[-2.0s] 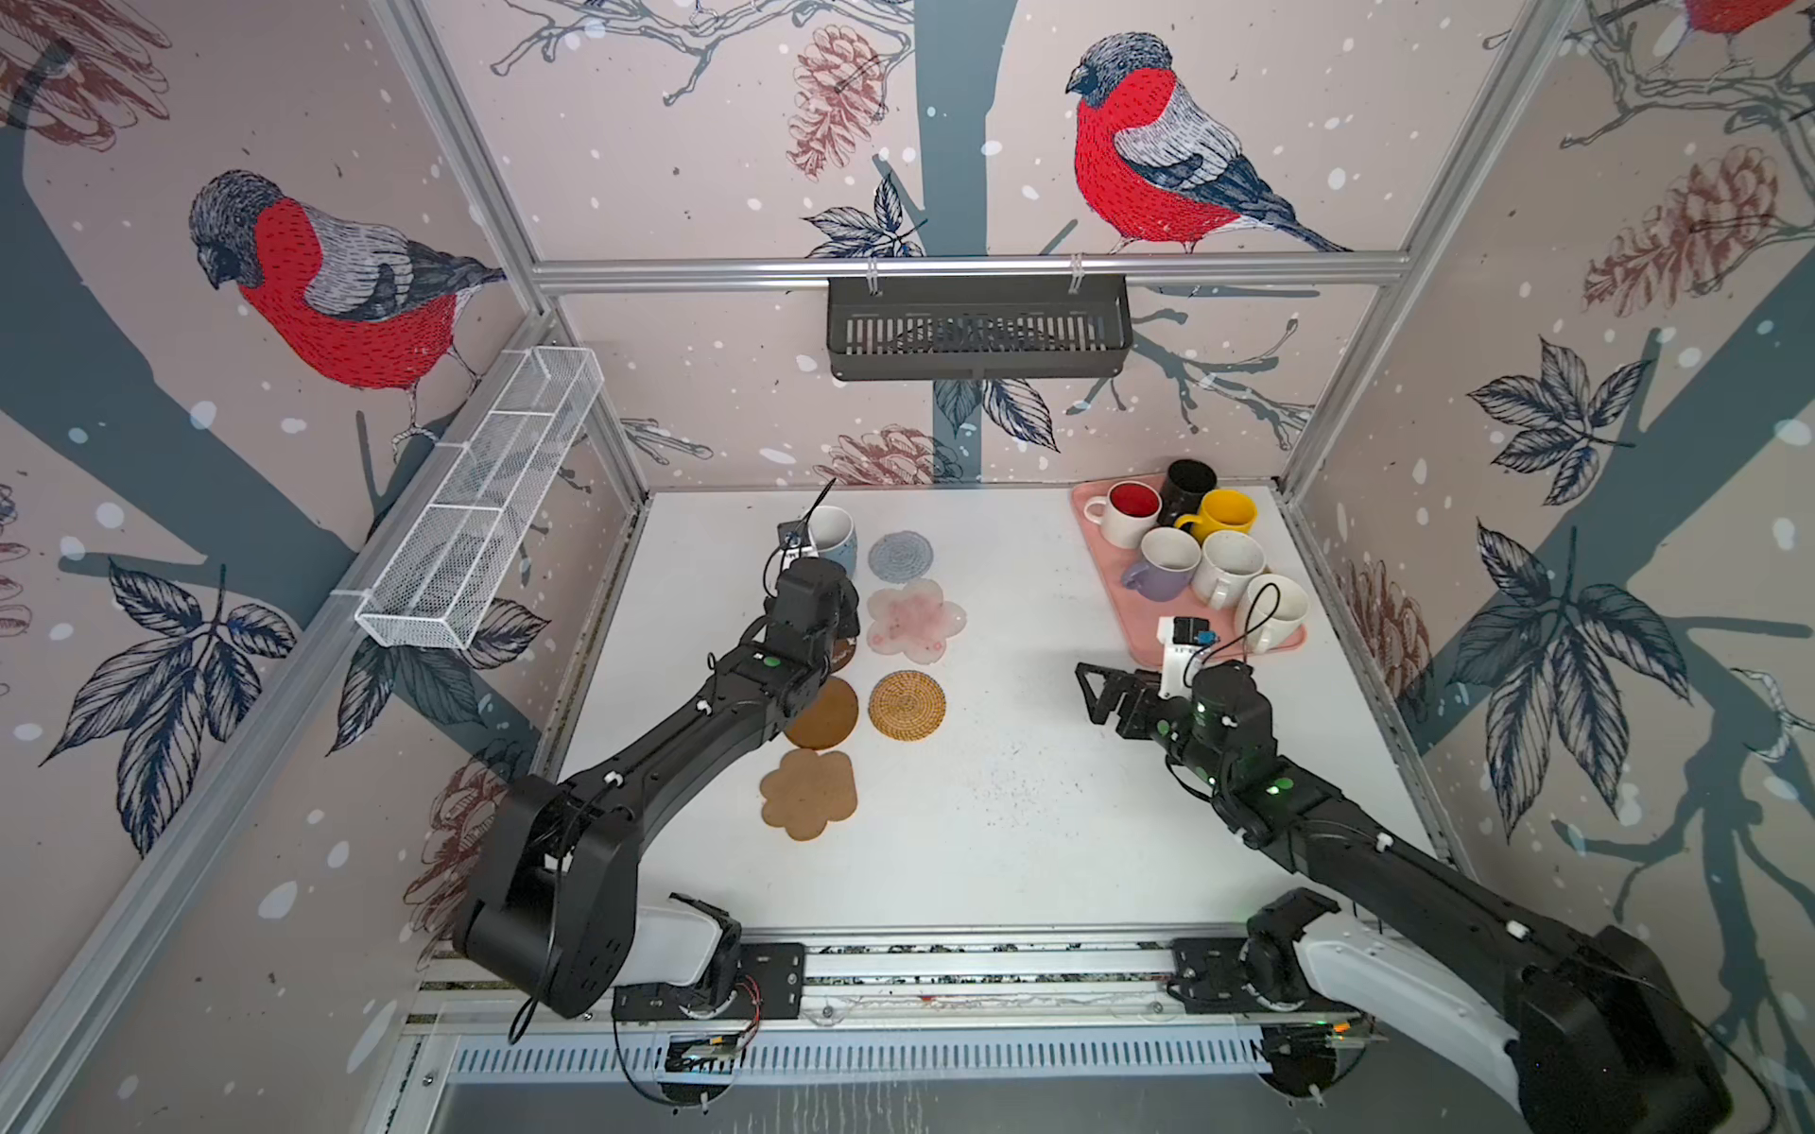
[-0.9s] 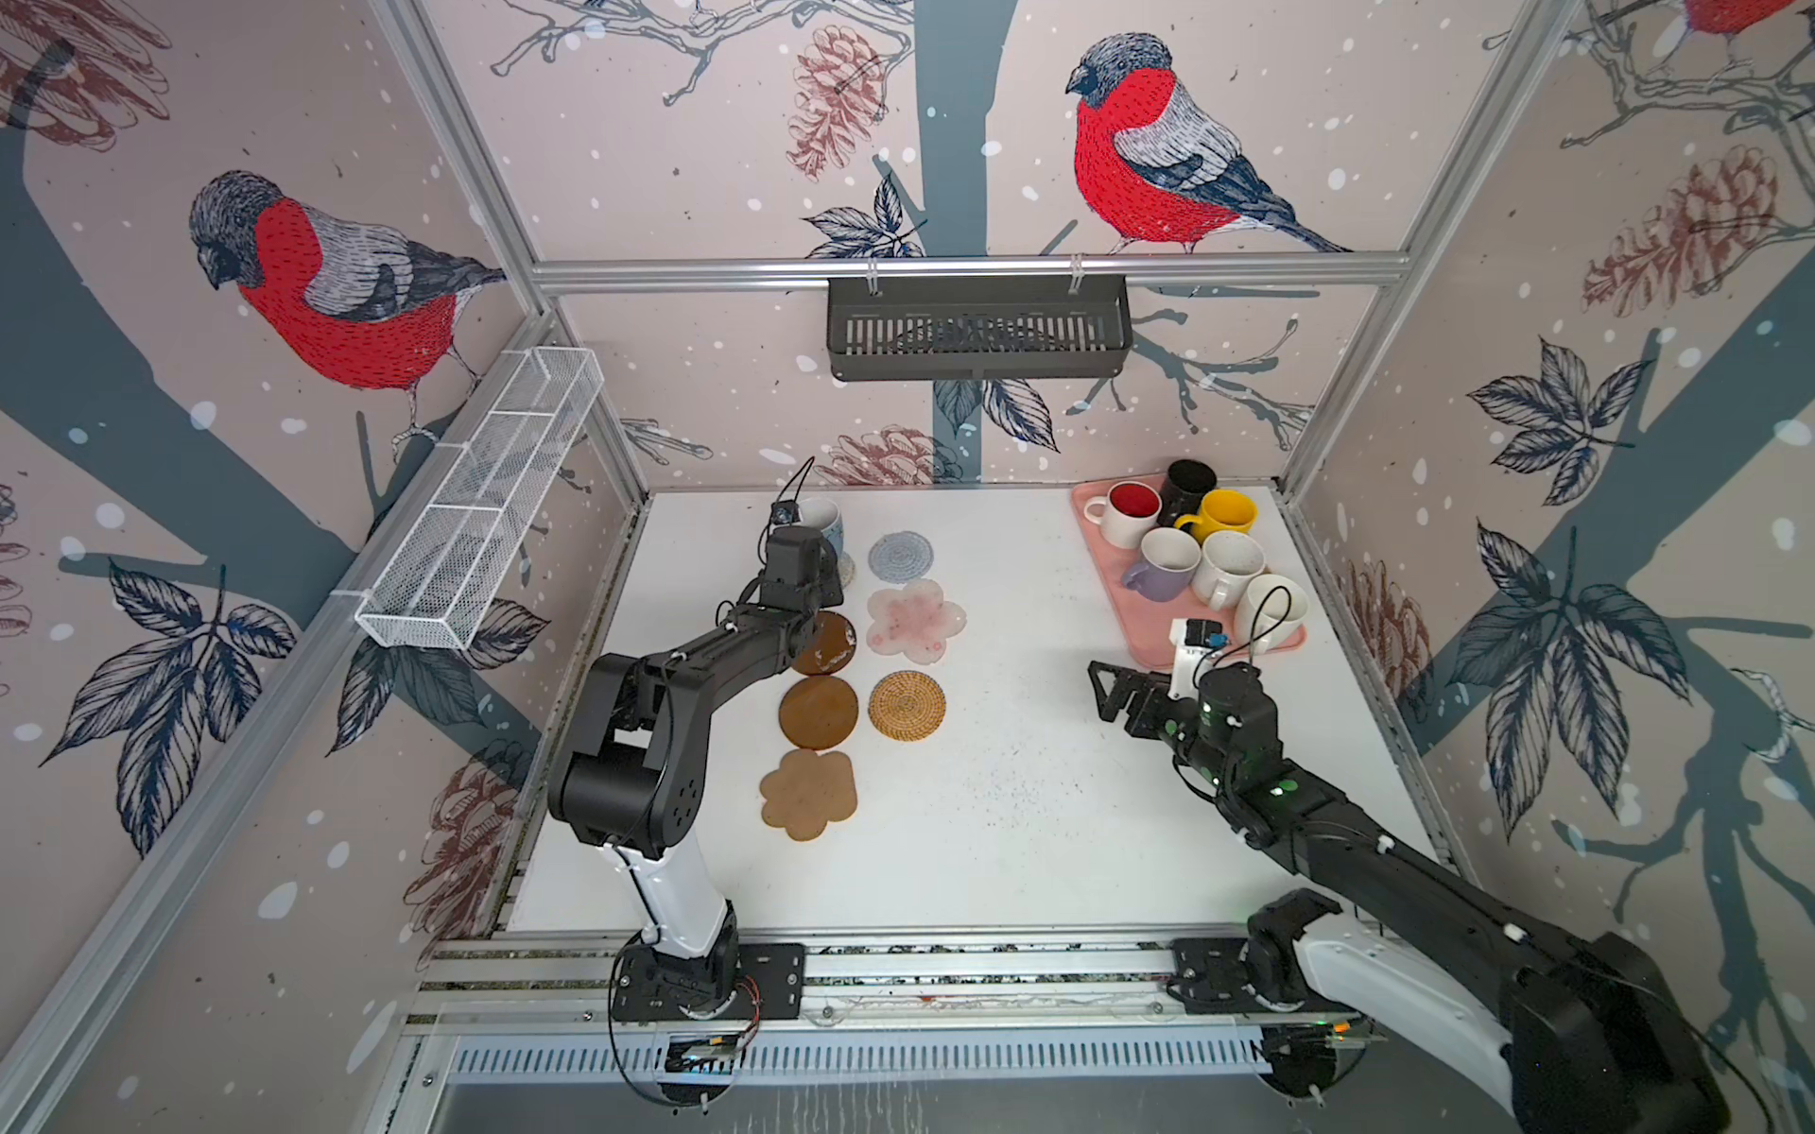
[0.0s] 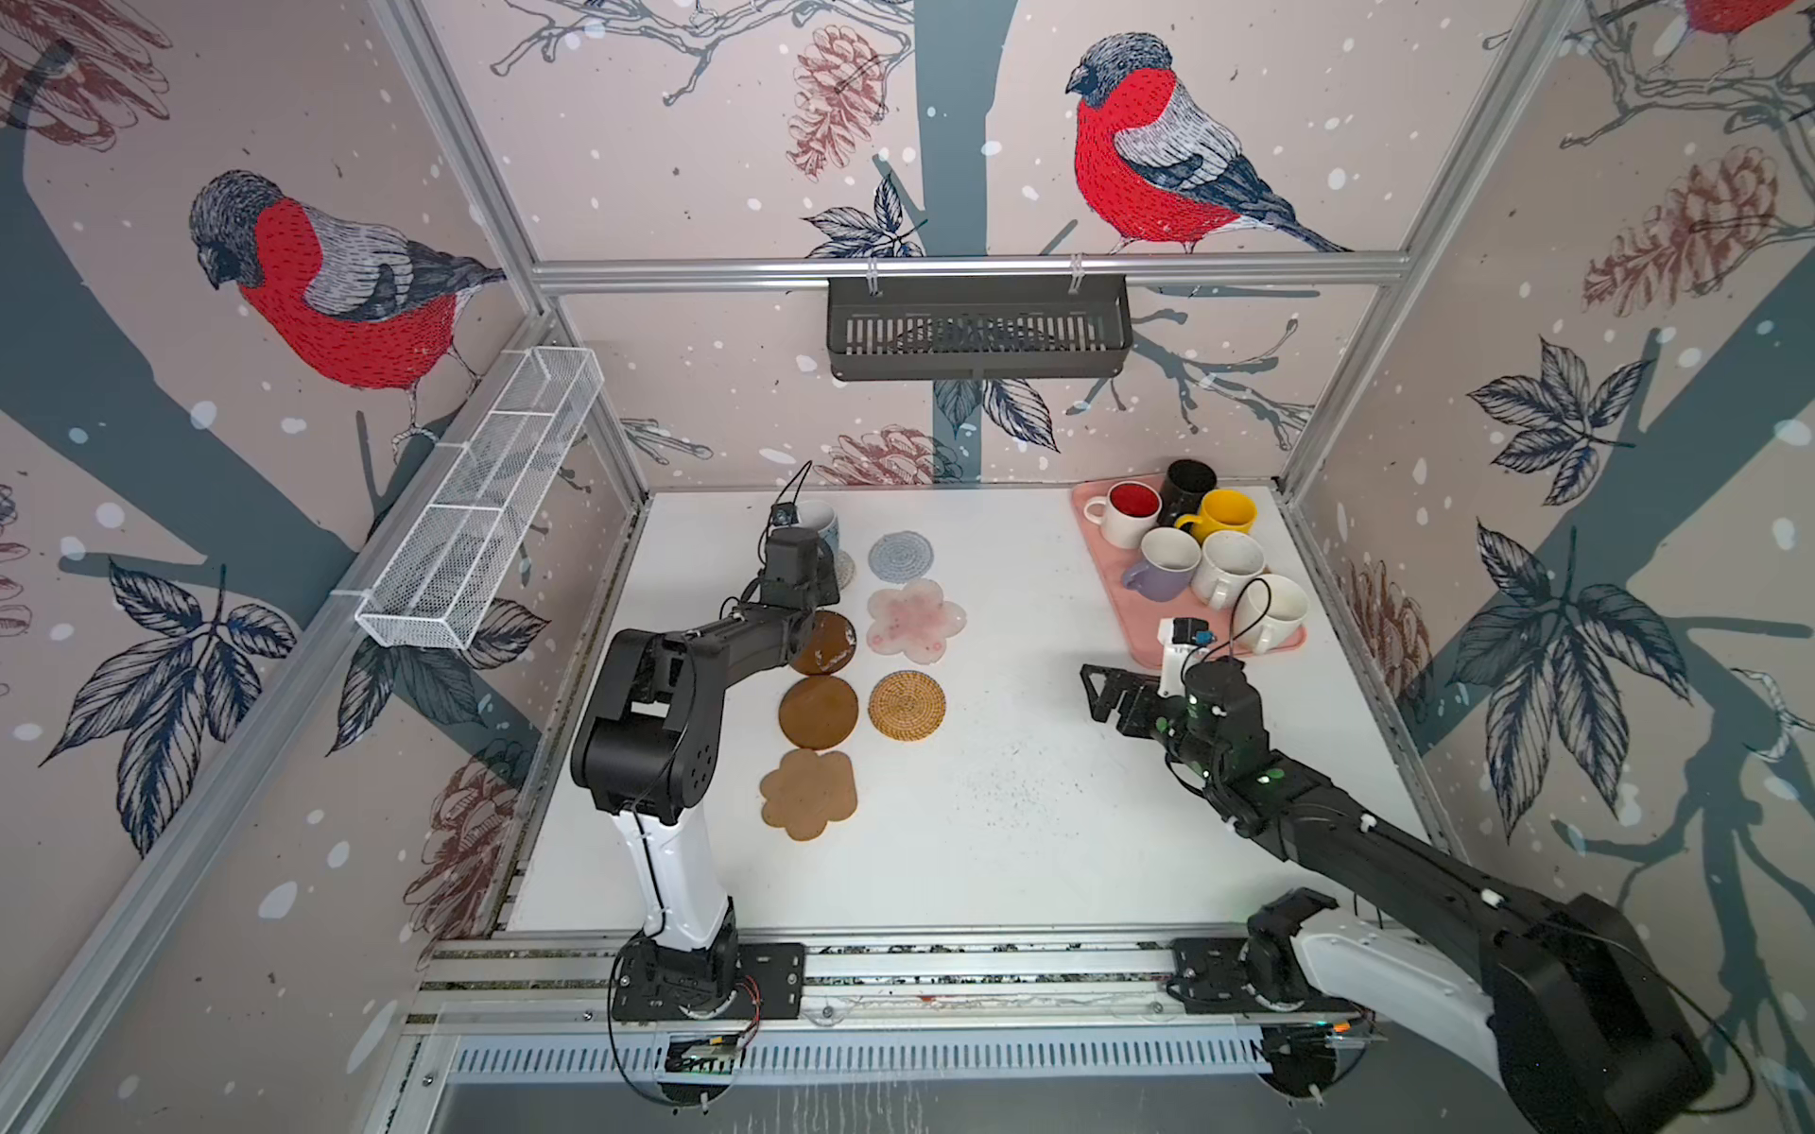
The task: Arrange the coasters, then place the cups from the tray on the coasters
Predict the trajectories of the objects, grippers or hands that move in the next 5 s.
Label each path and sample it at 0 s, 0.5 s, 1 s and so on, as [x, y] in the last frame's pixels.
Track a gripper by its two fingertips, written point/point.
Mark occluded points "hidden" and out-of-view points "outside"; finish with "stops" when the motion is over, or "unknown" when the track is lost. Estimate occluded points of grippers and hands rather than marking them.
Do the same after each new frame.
left gripper: [817, 561]/[831, 567] [817, 564]/[831, 569] [817, 564]/[831, 570] [812, 562]/[840, 572] [809, 552]/[845, 566] [831, 557]/[863, 562] [896, 631]/[929, 629] [908, 681]/[943, 677] [904, 704]/[935, 698] stops
right gripper: [1083, 669]/[1098, 714] [1081, 669]/[1095, 717] [1080, 669]/[1095, 717] [1078, 669]/[1095, 717] [1080, 665]/[1097, 713] [1096, 652]/[1107, 696] [1114, 633]/[1111, 671] [1123, 624]/[1114, 661] [1125, 625]/[1114, 662] [1120, 633]/[1108, 668] [1115, 641]/[1103, 675]

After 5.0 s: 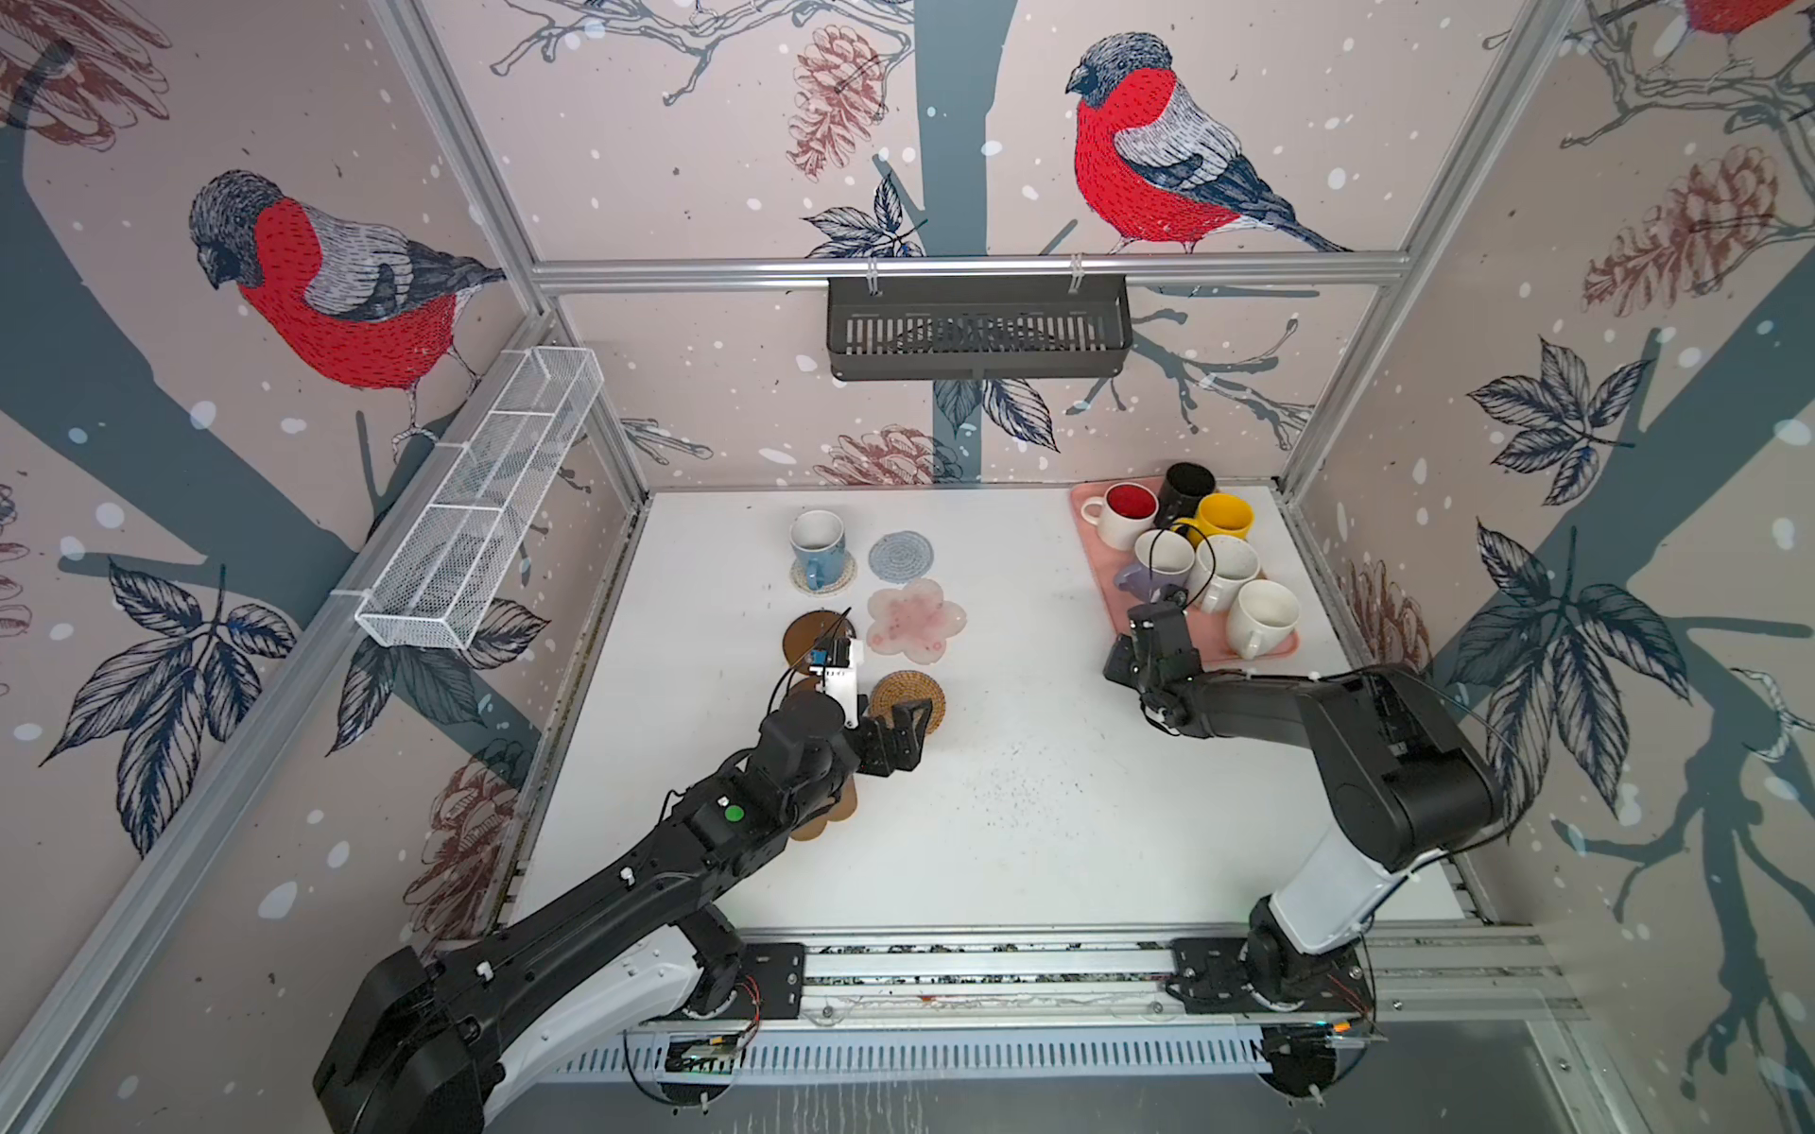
pink tray: [1177, 573] [1175, 573] [1174, 573] [1174, 573] [1174, 573] [1172, 575] [1162, 582] [1138, 604] [1111, 628] [1094, 636] [1089, 635]
white mug with red interior: [1123, 513] [1123, 515] [1123, 516] [1123, 516] [1123, 516] [1121, 516] [1116, 523] [1088, 544] [1054, 569] [1037, 573] [1035, 570]
black mug: [1185, 493] [1184, 495] [1183, 496] [1183, 496] [1183, 496] [1183, 496] [1180, 505] [1153, 524] [1119, 545] [1104, 551] [1103, 550]
yellow mug: [1219, 522] [1218, 523] [1217, 524] [1217, 524] [1217, 524] [1214, 524] [1209, 536] [1183, 556] [1152, 578] [1137, 587] [1134, 587]
lavender mug: [1157, 564] [1156, 566] [1154, 567] [1157, 567] [1157, 567] [1155, 567] [1145, 574] [1118, 598] [1087, 627] [1068, 634] [1063, 632]
white speckled mug: [1222, 573] [1221, 574] [1219, 576] [1219, 576] [1219, 576] [1217, 578] [1208, 587] [1183, 610] [1154, 636] [1136, 645] [1131, 644]
cream mug: [1262, 618] [1261, 619] [1259, 621] [1259, 621] [1259, 621] [1255, 623] [1240, 633] [1218, 658] [1195, 686] [1172, 697] [1163, 697]
right gripper: [1115, 641]/[1103, 675] [1105, 645]/[1095, 682] [1095, 649]/[1086, 689] [1100, 624]/[1098, 666] [1093, 631]/[1093, 673] [1087, 634]/[1087, 675] [1073, 644]/[1075, 684] [1053, 676]/[1056, 718] [1032, 714]/[1037, 758] [1012, 720]/[1018, 765] [999, 713]/[1005, 760]

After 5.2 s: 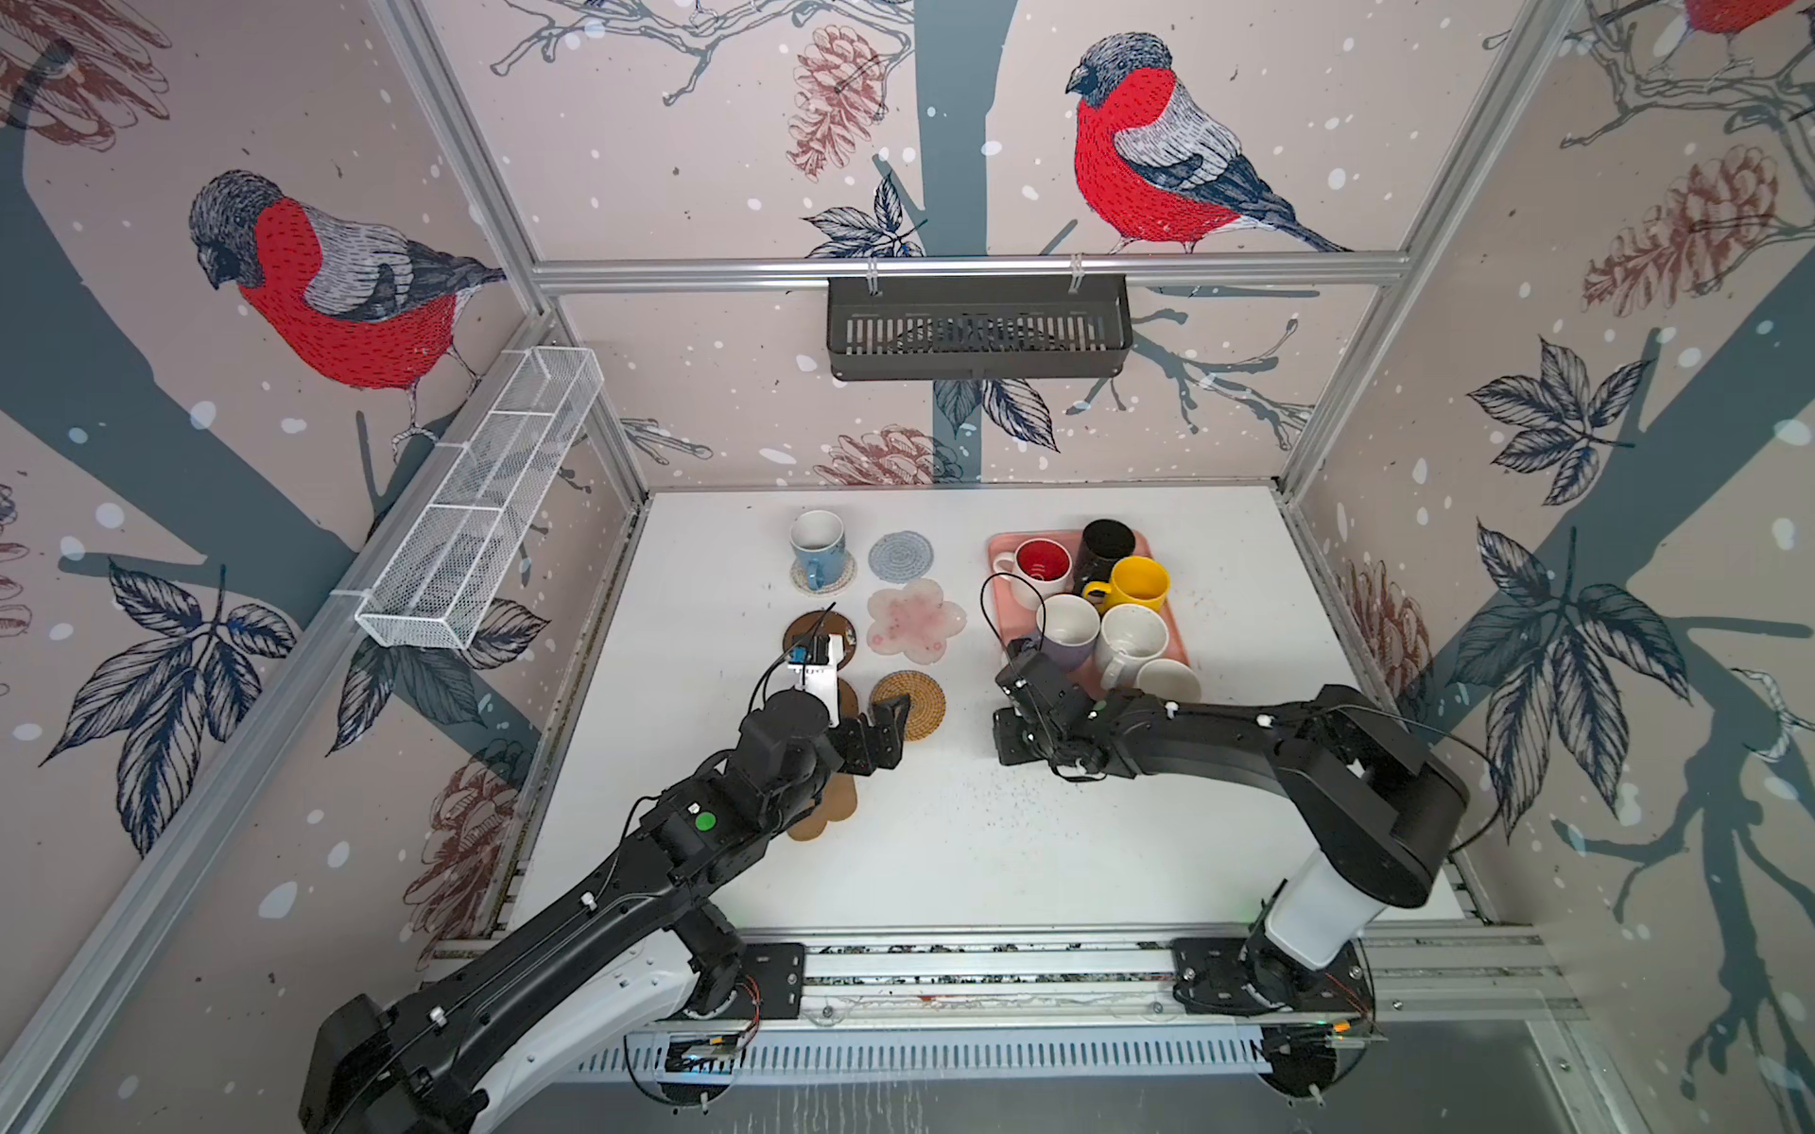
left gripper: [879, 703]/[910, 695] [902, 690]/[933, 686] [937, 677]/[967, 679] [968, 662]/[995, 669] [1000, 647]/[1024, 659] [1049, 652]/[1075, 663] [1035, 669]/[1061, 675] [964, 706]/[993, 700] [933, 720]/[961, 714] [920, 721]/[948, 714] [913, 712]/[942, 703]
right gripper: [995, 712]/[1001, 760] [1048, 679]/[1059, 726] [1112, 652]/[1126, 699] [1134, 653]/[1147, 703] [1157, 654]/[1168, 707] [1177, 655]/[1185, 706] [1168, 683]/[1177, 726] [1134, 712]/[1137, 746] stops

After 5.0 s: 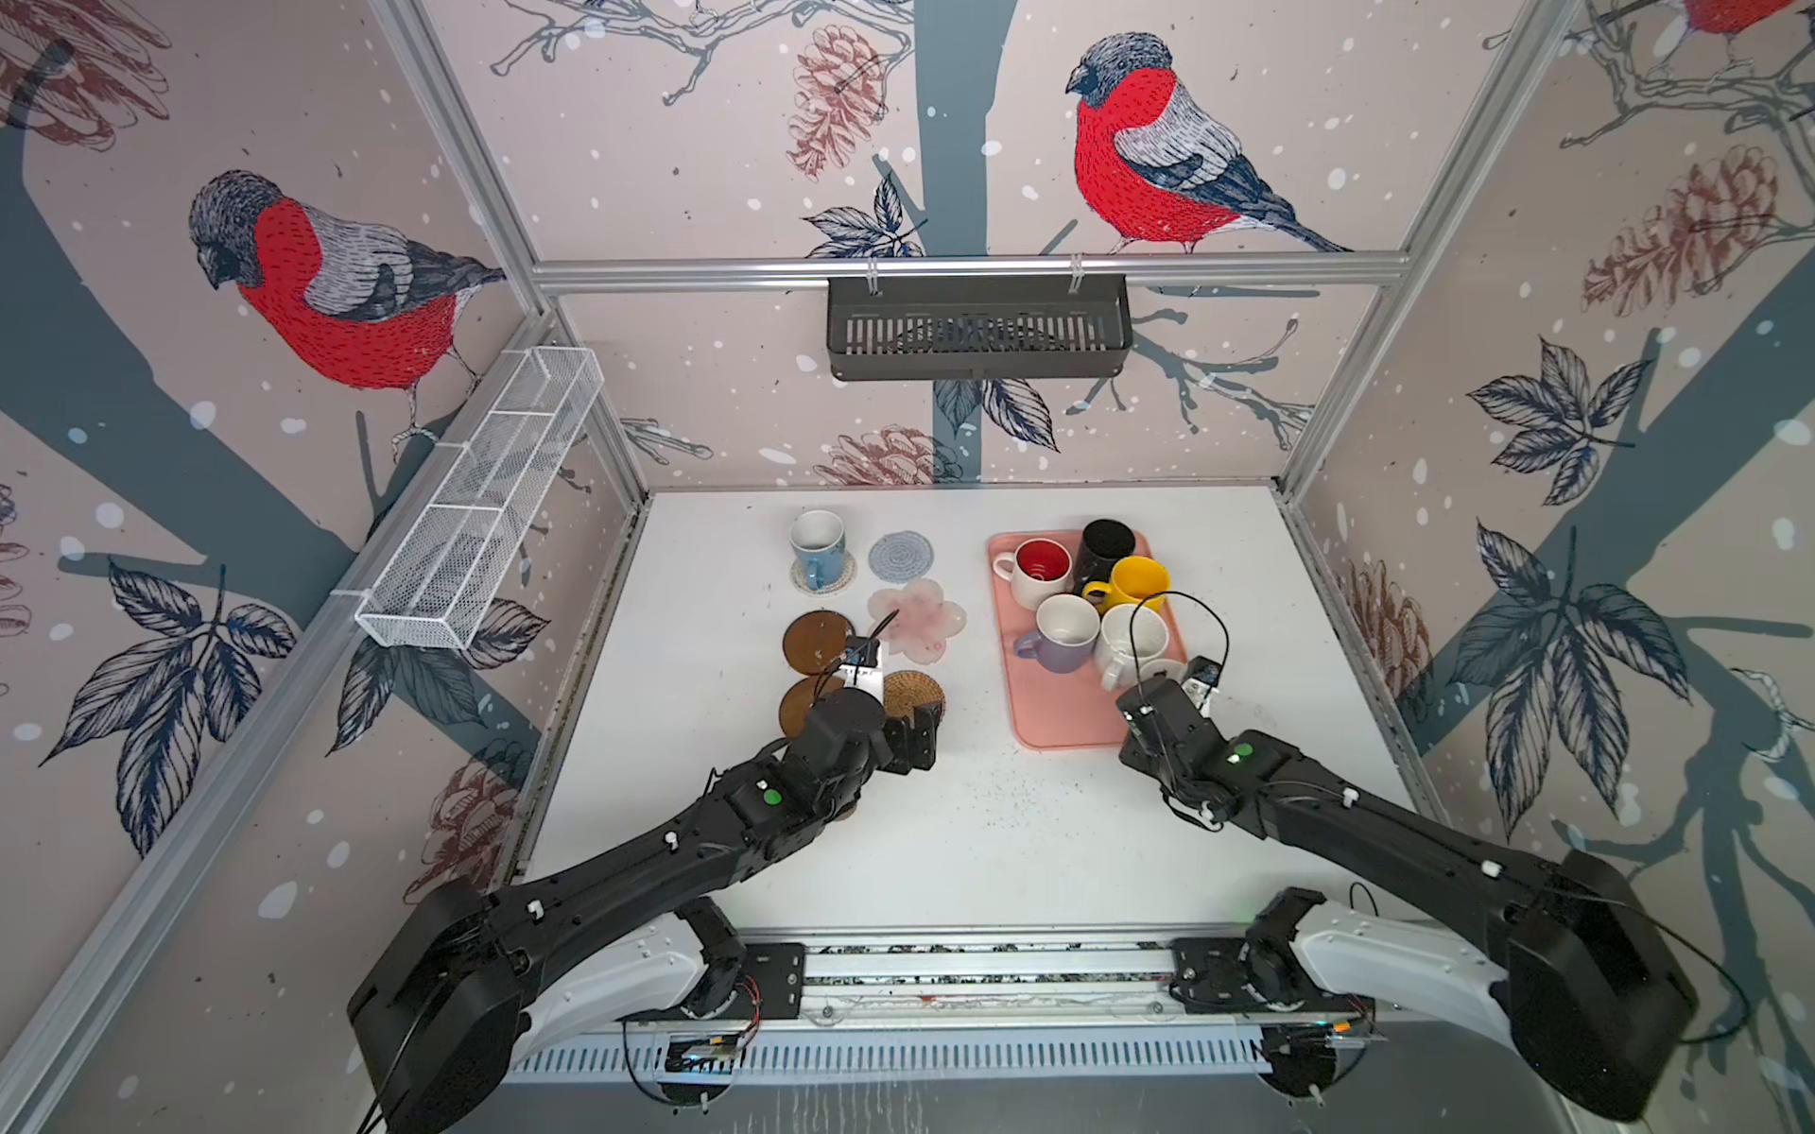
cream mug: [1163, 697] [1163, 697] [1163, 697] [1166, 695] [1153, 697] [1085, 715] [993, 686] [920, 650] [870, 629] [832, 619] [822, 621]
left gripper: [913, 712]/[942, 703] [907, 706]/[936, 697] [910, 706]/[939, 697] [907, 700]/[936, 692] [907, 680]/[938, 675] [888, 681]/[919, 672] [845, 687]/[876, 672] [796, 686]/[824, 665] [750, 648]/[779, 624] [724, 641]/[753, 627] [728, 644]/[758, 630]
right gripper: [1131, 720]/[1126, 751] [1131, 723]/[1126, 751] [1137, 726]/[1131, 751] [1143, 726]/[1137, 751] [1140, 734]/[1134, 760] [1086, 757]/[1083, 788] [999, 729]/[999, 757] [933, 689]/[936, 714] [890, 666]/[894, 688] [854, 652]/[860, 675] [843, 654]/[850, 675]

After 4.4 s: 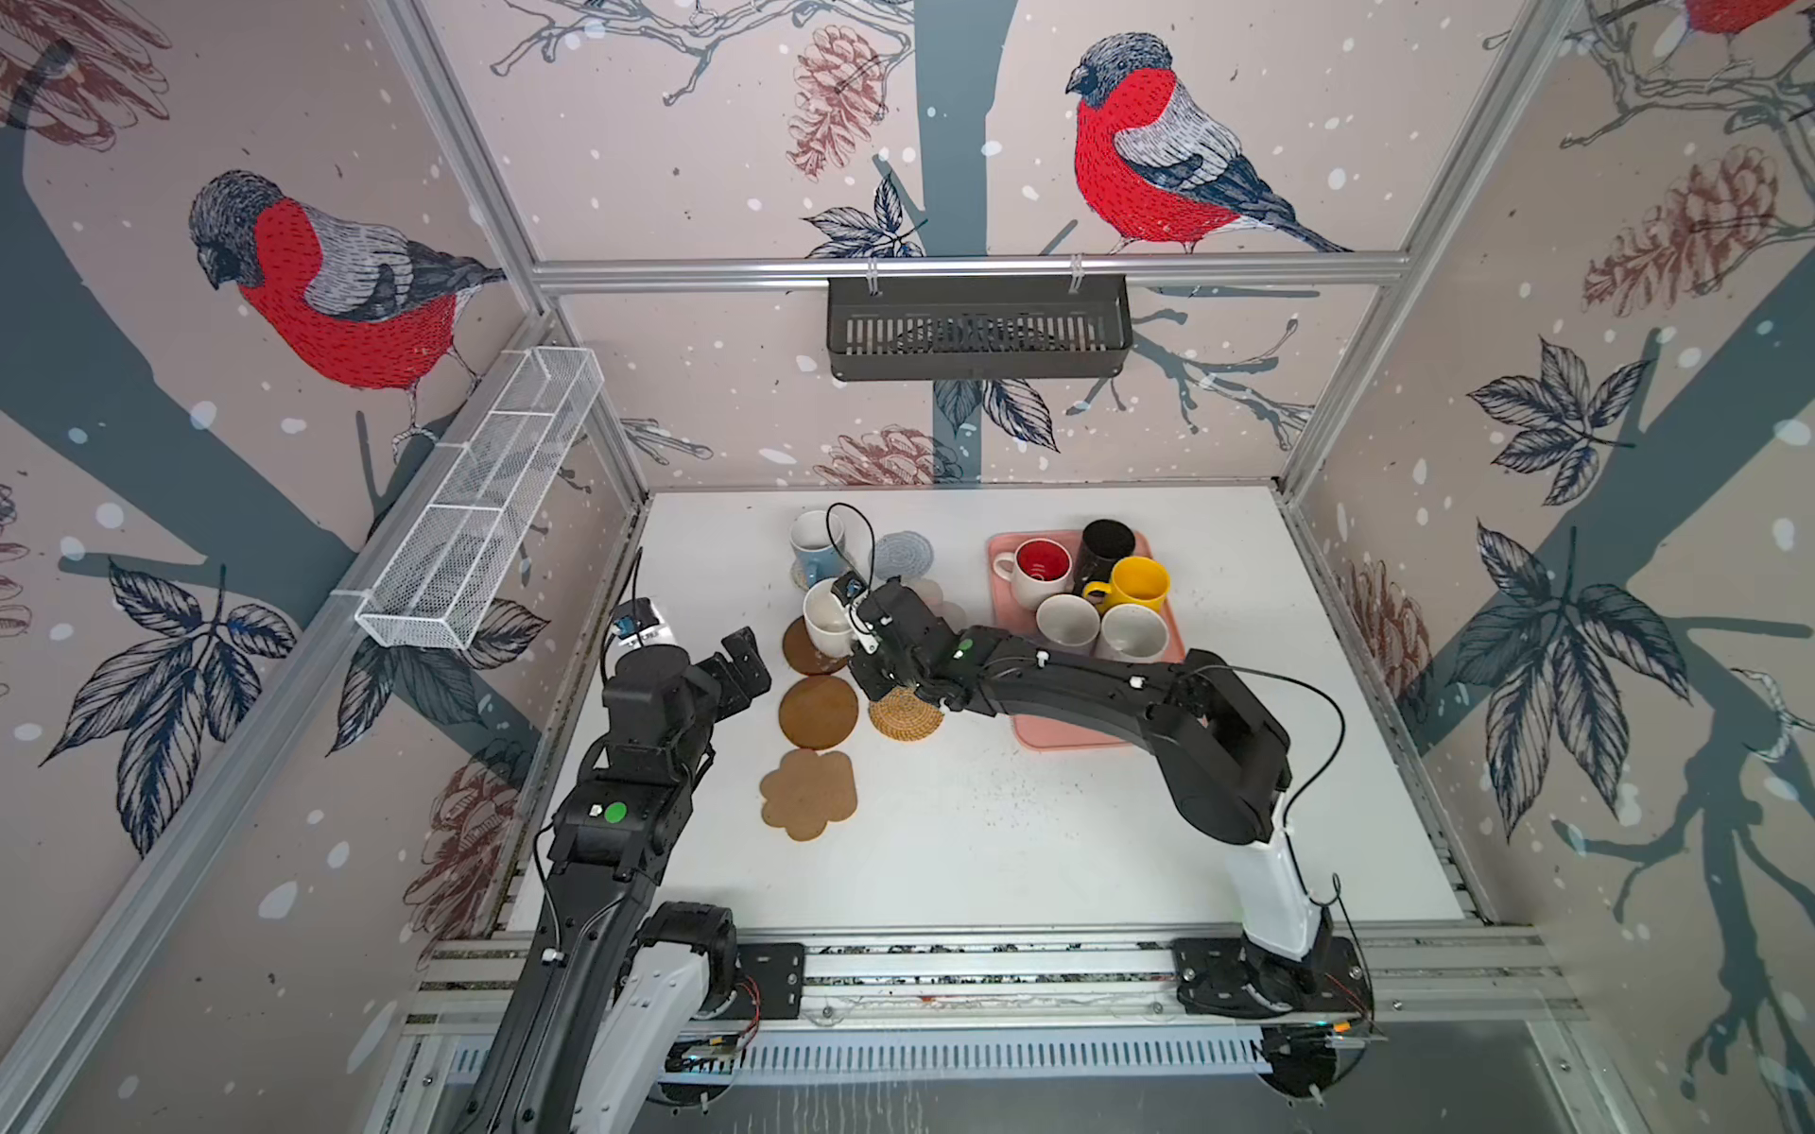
left gripper: [723, 641]/[752, 627] [727, 644]/[757, 629] [732, 646]/[763, 632] [732, 646]/[765, 634] [738, 648]/[771, 636] [749, 650]/[781, 637] [777, 654]/[809, 642] [874, 662]/[910, 660] [953, 662]/[984, 667] [985, 647]/[1010, 656] [1001, 635]/[1024, 644]
right gripper: [856, 652]/[862, 675] [845, 653]/[852, 675] [834, 655]/[842, 675] [832, 651]/[840, 671] [828, 648]/[841, 671] [823, 645]/[843, 675] [834, 649]/[858, 684] [919, 671]/[935, 712] [1044, 668]/[1055, 716] [1101, 673]/[1113, 723] [1131, 675]/[1143, 729]

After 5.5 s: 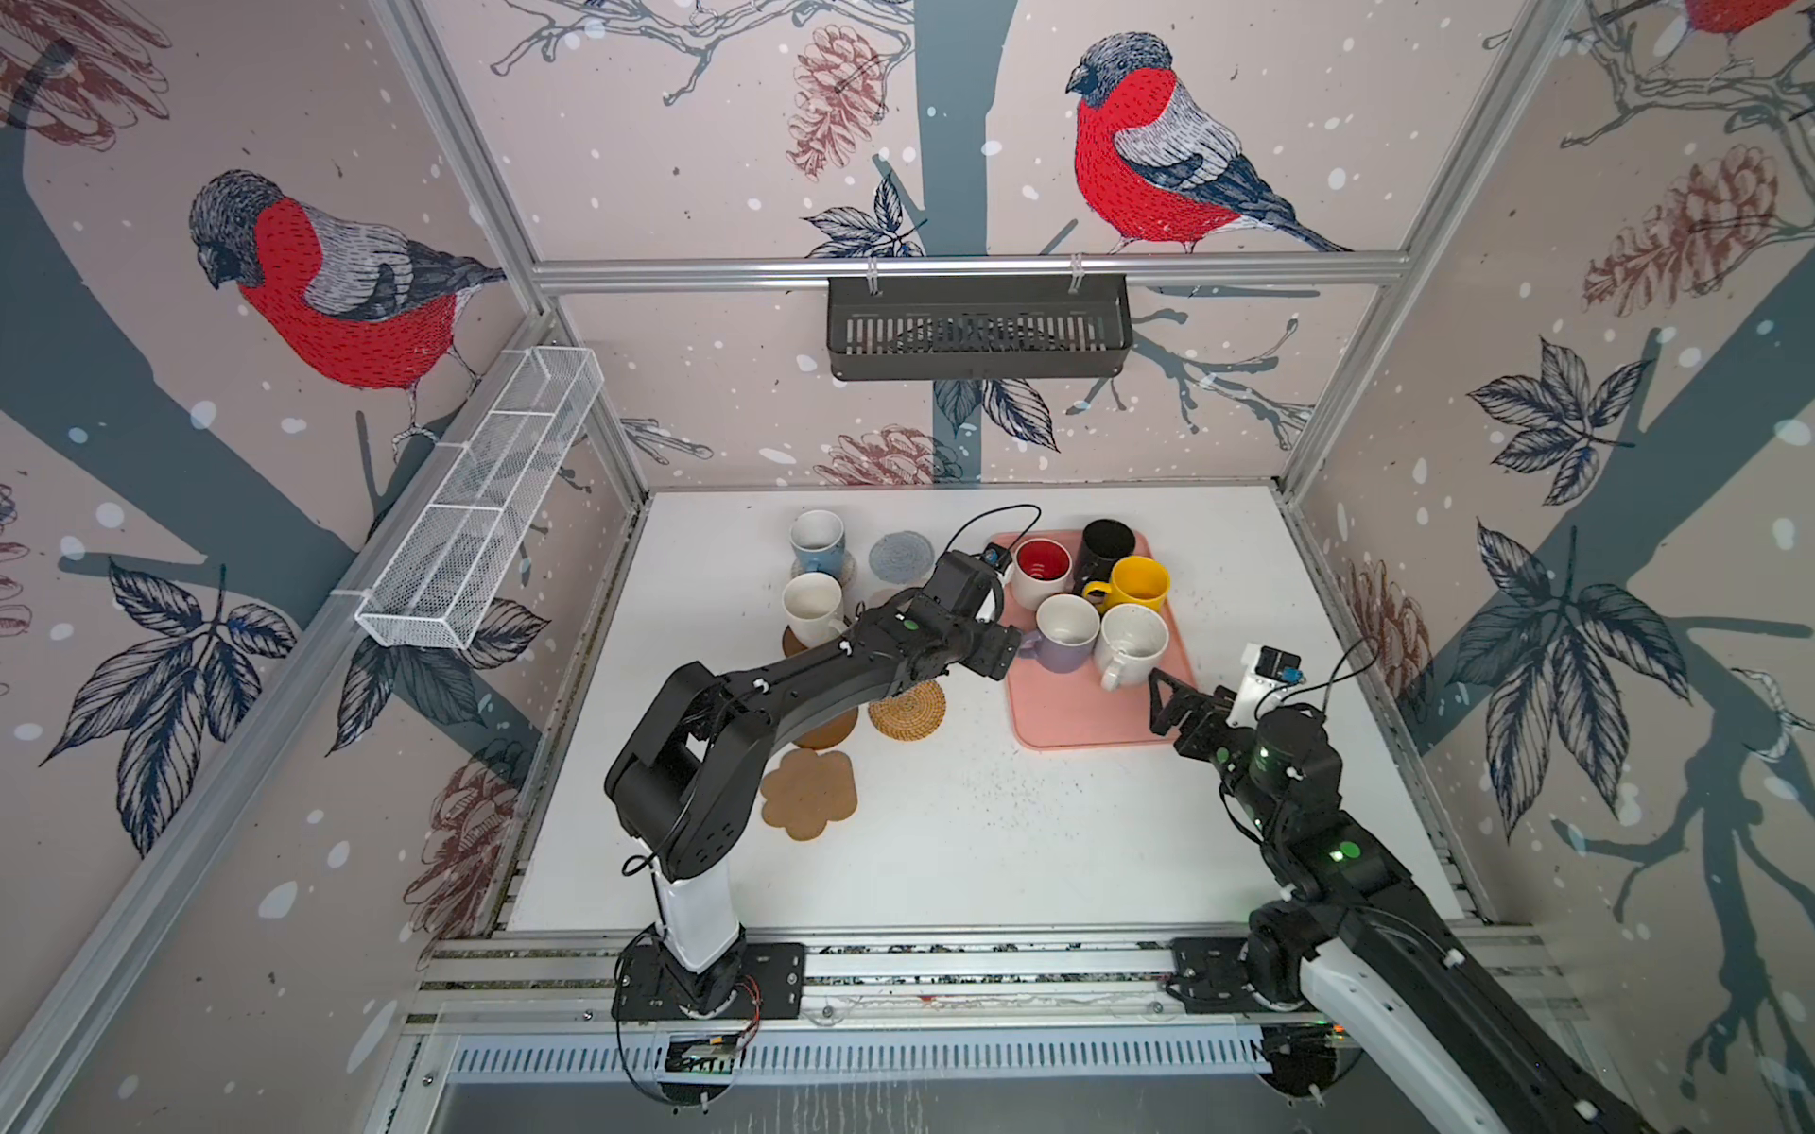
lavender mug: [1063, 632] [1063, 632] [1063, 632] [1063, 632] [1063, 632] [1058, 627] [1059, 621] [1050, 606] [1004, 610] [927, 635] [879, 652]
left gripper: [998, 627]/[1021, 638] [1011, 627]/[1030, 641] [1021, 627]/[1038, 644] [1029, 632]/[1044, 649] [1035, 644]/[1047, 655] [1032, 641]/[1041, 652] [1033, 638]/[1044, 648] [1026, 627]/[1035, 636] [984, 635]/[994, 642] [912, 665]/[924, 670] [868, 683]/[882, 689]
right gripper: [1151, 672]/[1157, 729] [1160, 668]/[1162, 725] [1166, 669]/[1163, 726] [1166, 669]/[1163, 726] [1163, 672]/[1163, 729] [1160, 672]/[1160, 729] [1164, 668]/[1164, 726] [1167, 663]/[1168, 723] [1162, 665]/[1167, 726] [1134, 668]/[1145, 731] [1109, 672]/[1123, 731]

